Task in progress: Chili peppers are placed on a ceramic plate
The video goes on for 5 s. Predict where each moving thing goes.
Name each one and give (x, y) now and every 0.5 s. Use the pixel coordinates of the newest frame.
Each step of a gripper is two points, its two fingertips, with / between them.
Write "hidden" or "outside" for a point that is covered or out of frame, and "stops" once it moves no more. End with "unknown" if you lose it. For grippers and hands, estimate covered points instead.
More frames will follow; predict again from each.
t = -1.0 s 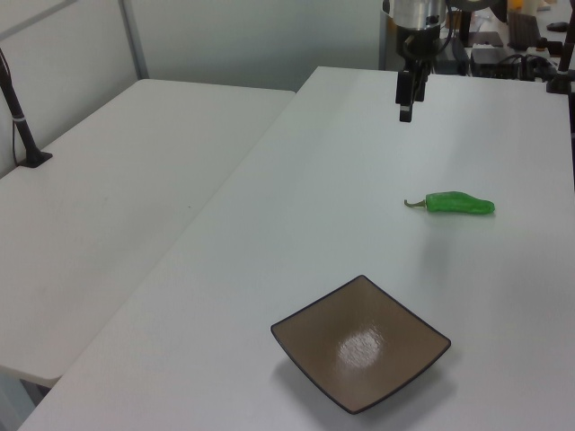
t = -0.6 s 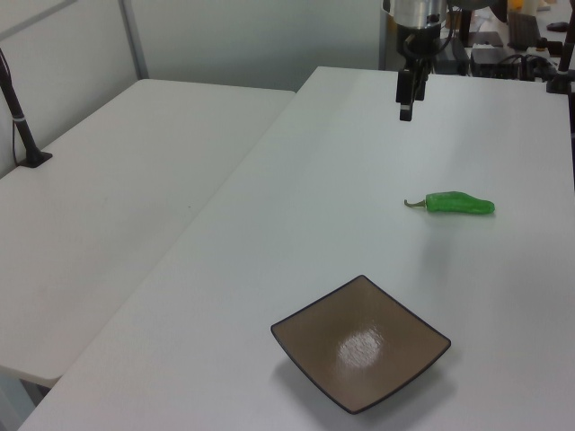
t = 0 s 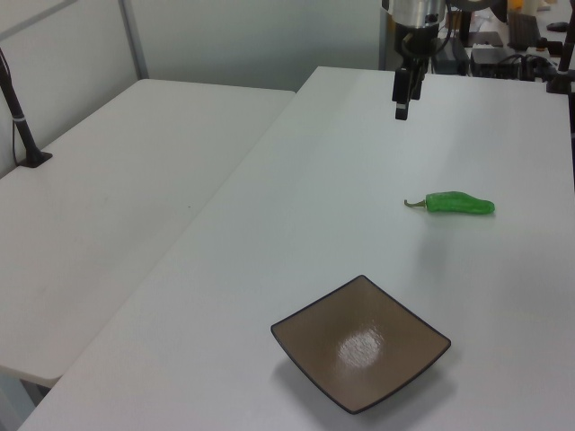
green chili pepper: (456, 203) (456, 203) (456, 203) (456, 203) (456, 203) (456, 203) (456, 203) (456, 203) (455, 201) (437, 183) (410, 171)
gripper: (414, 101)/(402, 119) (422, 114)/(410, 134) (438, 137)/(429, 158) (443, 166)/(435, 188) (446, 172)/(440, 195) (454, 176)/(449, 200) (455, 186)/(451, 209) (456, 203)/(454, 217) (454, 204)/(453, 213) (436, 186)/(434, 193) (409, 176)/(405, 182)

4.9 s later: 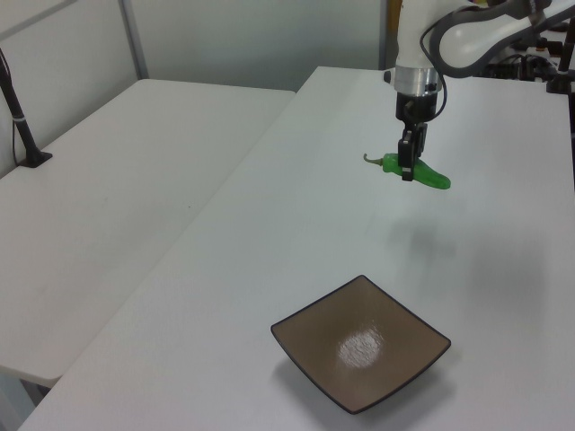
green chili pepper: (412, 170) (397, 179) (379, 210) (355, 256) (348, 295) (349, 325) stops
gripper: (412, 176)/(408, 182) (396, 185)/(391, 191) (382, 214)/(376, 220) (352, 263)/(343, 269) (352, 297)/(338, 308) (349, 281)/(326, 300) (352, 247)/(333, 270) (394, 206)/(389, 236) (411, 179)/(410, 211) (422, 140)/(415, 168) (432, 112)/(423, 134)

